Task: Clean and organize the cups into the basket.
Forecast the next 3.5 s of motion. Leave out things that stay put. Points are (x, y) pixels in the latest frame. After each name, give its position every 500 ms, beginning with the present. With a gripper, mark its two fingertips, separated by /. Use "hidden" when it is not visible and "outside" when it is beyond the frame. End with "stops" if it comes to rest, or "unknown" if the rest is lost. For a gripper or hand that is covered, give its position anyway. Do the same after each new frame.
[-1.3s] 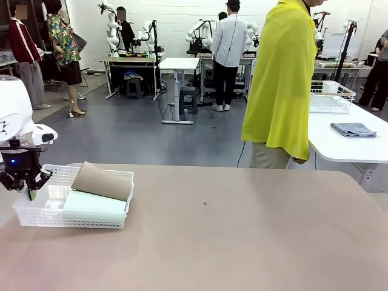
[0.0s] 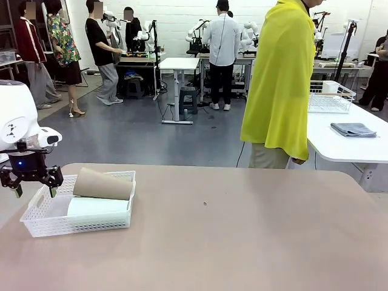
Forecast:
robot's left gripper: (53, 195)/(22, 195) (52, 175)/(17, 179) (49, 167)/(11, 172) (49, 169)/(12, 173) outside outside outside outside

